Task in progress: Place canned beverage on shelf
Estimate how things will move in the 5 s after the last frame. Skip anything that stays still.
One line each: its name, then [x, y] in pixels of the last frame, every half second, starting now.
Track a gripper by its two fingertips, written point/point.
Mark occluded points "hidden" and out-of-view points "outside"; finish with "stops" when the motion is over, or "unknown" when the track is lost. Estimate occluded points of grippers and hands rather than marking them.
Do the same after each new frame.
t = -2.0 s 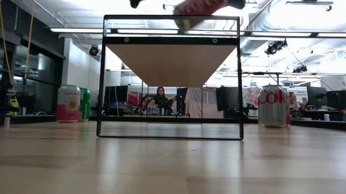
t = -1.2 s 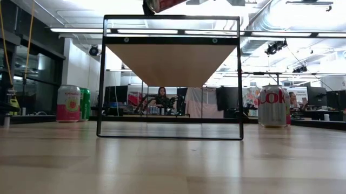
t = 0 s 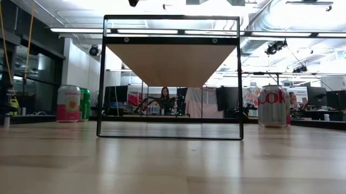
red soda can: hidden hidden hidden hidden hidden hidden [181, 30] [182, 40] [182, 45] hidden hidden
robot's right gripper: outside outside outside outside outside outside [171, 16]/[186, 21] [173, 34]/[189, 35] [172, 44]/[188, 46] [170, 48]/[188, 49] [169, 49]/[187, 51]

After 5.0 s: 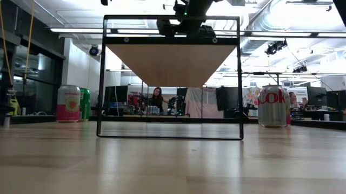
robot's left gripper: outside outside outside [132, 12]/outside [129, 59]/[129, 59] [138, 62]/[138, 62] [147, 64]/[147, 64] [133, 47]/[133, 47] [136, 52]/[136, 52] [144, 63]/[144, 63] [144, 68]/[144, 68]
robot's right gripper: [169, 49]/[187, 51] [170, 38]/[187, 41] [198, 22]/[210, 23] [209, 40]/[210, 41] [195, 50]/[195, 50] [191, 54]/[191, 54] [192, 54]/[192, 54] [186, 55]/[186, 55] [187, 53]/[187, 53] [201, 54]/[201, 54] [201, 52]/[201, 52]

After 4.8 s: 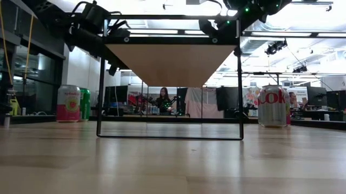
robot's left gripper: [145, 67]/[145, 67] [145, 64]/[145, 64] [145, 63]/[145, 63] [137, 35]/[137, 35] outside outside outside outside outside outside outside
robot's right gripper: [203, 54]/[203, 54] [200, 51]/[200, 51] [195, 54]/[195, 54] [213, 46]/[213, 46] [221, 10]/[221, 10] [217, 2]/[217, 2] [217, 2]/[217, 2] [217, 2]/[217, 2] [220, 10]/[220, 10] [223, 18]/[223, 18] [223, 18]/[223, 18]

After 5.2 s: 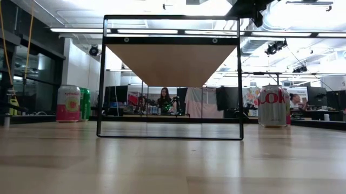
red soda can: hidden hidden hidden hidden hidden hidden [151, 3] [155, 18] [160, 34] [162, 40] [161, 41]
robot's left gripper: outside outside outside outside outside outside [145, 10]/[149, 1] [153, 42]/[154, 36] [158, 42]/[160, 34] [146, 27]/[151, 20] [152, 21]/[157, 9]
robot's right gripper: [224, 19]/[224, 19] [224, 19]/[224, 19] [224, 20]/[224, 20] [226, 23]/[226, 23] [226, 24]/[226, 24] [227, 25]/[227, 25] [226, 24]/[226, 24] [226, 23]/[226, 23] [224, 20]/[224, 20] [224, 19]/[224, 19] [219, 1]/[219, 1]

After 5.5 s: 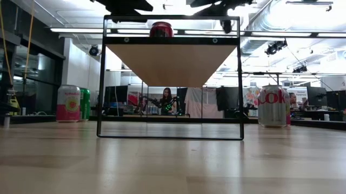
robot's left gripper: [147, 21]/[150, 12] [140, 29]/[146, 21] [146, 42]/[151, 37] [152, 44]/[152, 44] [143, 46]/[143, 46] [131, 36]/[131, 36] [140, 40]/[140, 40] [140, 40]/[140, 40] [140, 39]/[140, 39] [139, 38]/[139, 38] [144, 42]/[144, 42]
robot's right gripper: [191, 9]/[192, 15] [174, 25]/[179, 40] [171, 37]/[177, 46] [169, 30]/[174, 41] [167, 20]/[172, 34] [171, 21]/[178, 33] [171, 31]/[176, 41] [171, 31]/[176, 42] [171, 30]/[175, 41] [171, 30]/[175, 41] [165, 37]/[169, 47]

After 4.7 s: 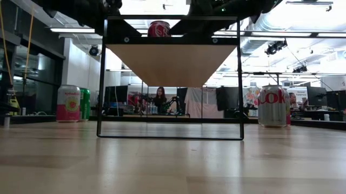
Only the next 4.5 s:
red soda can: [159, 40] [158, 40] [157, 39] [161, 37] [163, 37] [173, 39] [183, 42] [190, 43] [191, 44] [193, 44]
robot's left gripper: [140, 39]/[140, 39] [146, 46]/[146, 46] [144, 49]/[144, 49] [137, 46]/[137, 46] [140, 43]/[140, 43] [148, 45]/[148, 45] [164, 50]/[164, 50] [178, 51]/[178, 51] [162, 28]/[162, 28] outside
robot's right gripper: [170, 34]/[174, 44] [165, 39]/[170, 48] [165, 29]/[169, 42] [172, 13]/[176, 27] [194, 19]/[198, 31] [237, 41]/[238, 43] [252, 52]/[252, 52] [230, 29]/[230, 29] [205, 28]/[205, 28] [189, 38]/[189, 38]

